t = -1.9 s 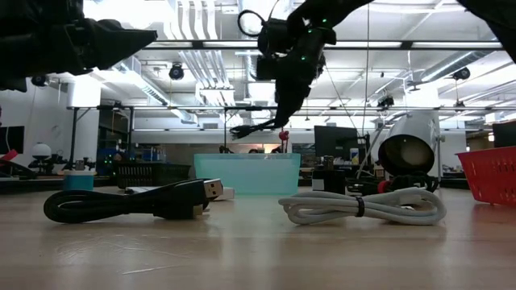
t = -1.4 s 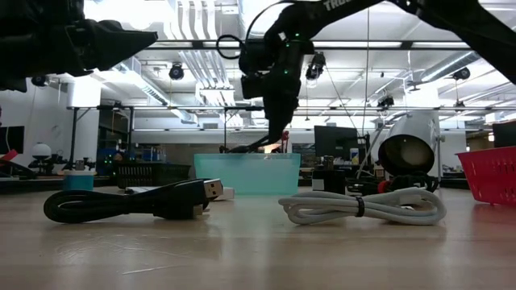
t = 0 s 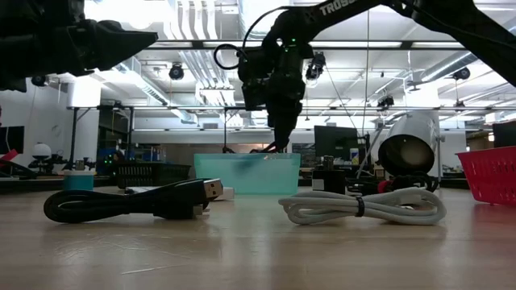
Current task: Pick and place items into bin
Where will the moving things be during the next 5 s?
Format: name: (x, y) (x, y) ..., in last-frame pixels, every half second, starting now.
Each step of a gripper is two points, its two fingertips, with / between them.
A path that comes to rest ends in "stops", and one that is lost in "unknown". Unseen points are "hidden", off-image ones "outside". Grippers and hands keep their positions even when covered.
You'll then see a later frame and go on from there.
small black cable bundle: (255, 159) (257, 169) (258, 179) (258, 183) (258, 184) stops
robot's right gripper: (278, 149)/(278, 149) (280, 161)/(280, 161) (280, 176)/(280, 176) (273, 180)/(273, 180) (274, 181)/(274, 181) (273, 182)/(273, 182) (273, 184)/(273, 184) (272, 184)/(272, 184) (272, 192)/(272, 192) stops

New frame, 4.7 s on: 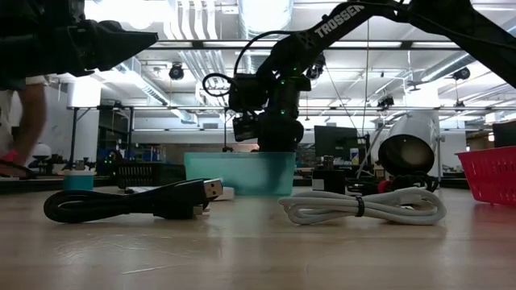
robot's right gripper: (270, 194)/(270, 194) (270, 194)/(269, 195) (272, 189)/(271, 191) (268, 171)/(267, 174) (270, 148)/(270, 153) (293, 141)/(295, 147) (312, 145)/(313, 149) (348, 158)/(348, 161) (350, 161)/(355, 162) (362, 185)/(370, 186) (362, 188)/(370, 188)

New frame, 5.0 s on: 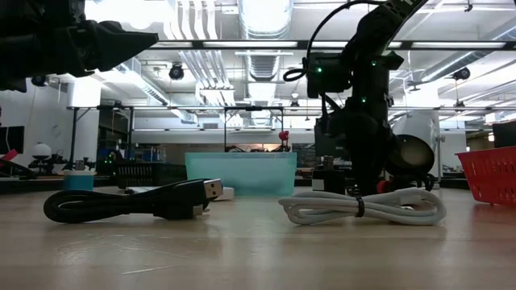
black cable with red strap: (391, 187) (398, 187) (408, 187) (416, 186) (391, 166) (360, 148) (360, 149) (361, 145) (345, 122) (303, 89) (287, 85)
robot's right gripper: (362, 188)/(370, 188) (366, 190)/(370, 190) (369, 190)/(369, 190) (362, 181)/(362, 181) (337, 153)/(337, 153) (318, 133)/(318, 133) (318, 133)/(318, 133) (317, 130)/(317, 130) (296, 82)/(296, 82) (278, 15)/(278, 15) outside

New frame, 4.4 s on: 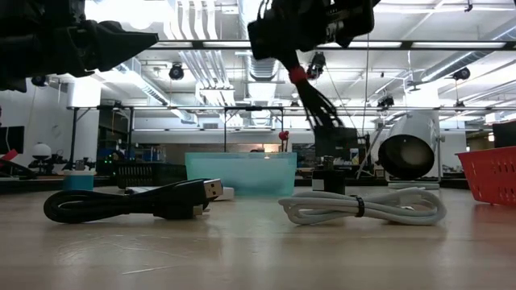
black cable with red strap: (306, 89) (291, 86) (275, 83) (271, 85) (285, 96) (298, 107) (279, 117) (270, 120) (267, 126) (262, 138) (258, 150)
robot's right gripper: (276, 24)/(276, 24) outside outside (226, 42)/(226, 42) (238, 71)/(238, 71) (288, 80)/(288, 80) (266, 95)/(266, 95) (261, 100)/(261, 100) (259, 102)/(259, 102) (244, 121)/(244, 121) (240, 135)/(240, 135)

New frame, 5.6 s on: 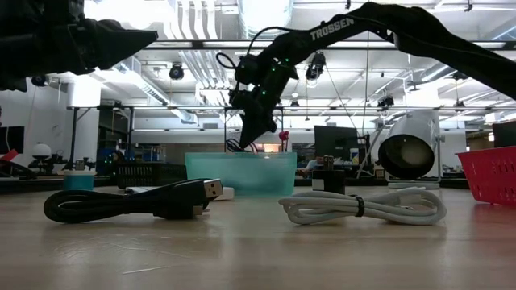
small black cable bundle: (256, 188) (256, 188) (256, 188) (257, 189) (259, 189) (262, 189) stops
black cable with red strap: (258, 159) (258, 165) (260, 173) (262, 176) (265, 180) (268, 180) (269, 179) (275, 181) stops
translucent teal bin: (241, 174) (241, 174) (241, 174) (244, 174) (247, 174) (251, 174) (252, 174) (260, 174) stops
robot's right gripper: (241, 148)/(241, 148) (238, 157)/(238, 157) (241, 171)/(241, 171) (249, 173)/(249, 173) (252, 172)/(252, 172) (254, 159)/(254, 159) (265, 167)/(265, 167) (274, 180)/(274, 180) (274, 178)/(274, 178) (274, 178)/(275, 179) (263, 163)/(267, 164)

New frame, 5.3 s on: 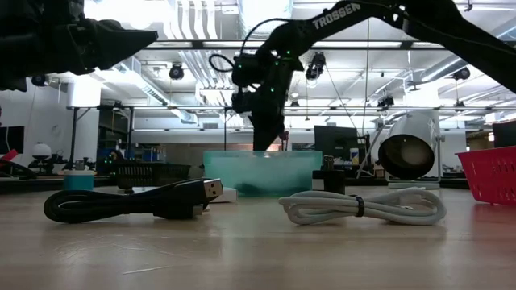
robot's right gripper: (255, 153)/(257, 155) (230, 111)/(231, 113) (244, 72)/(244, 74) (318, 8)/(306, 10) (262, 50)/(258, 52) (335, 87)/(340, 85) (290, 89)/(294, 87) (275, 78)/(270, 81) (295, 94)/(289, 98) (367, 98)/(343, 116) (407, 179)/(374, 182)

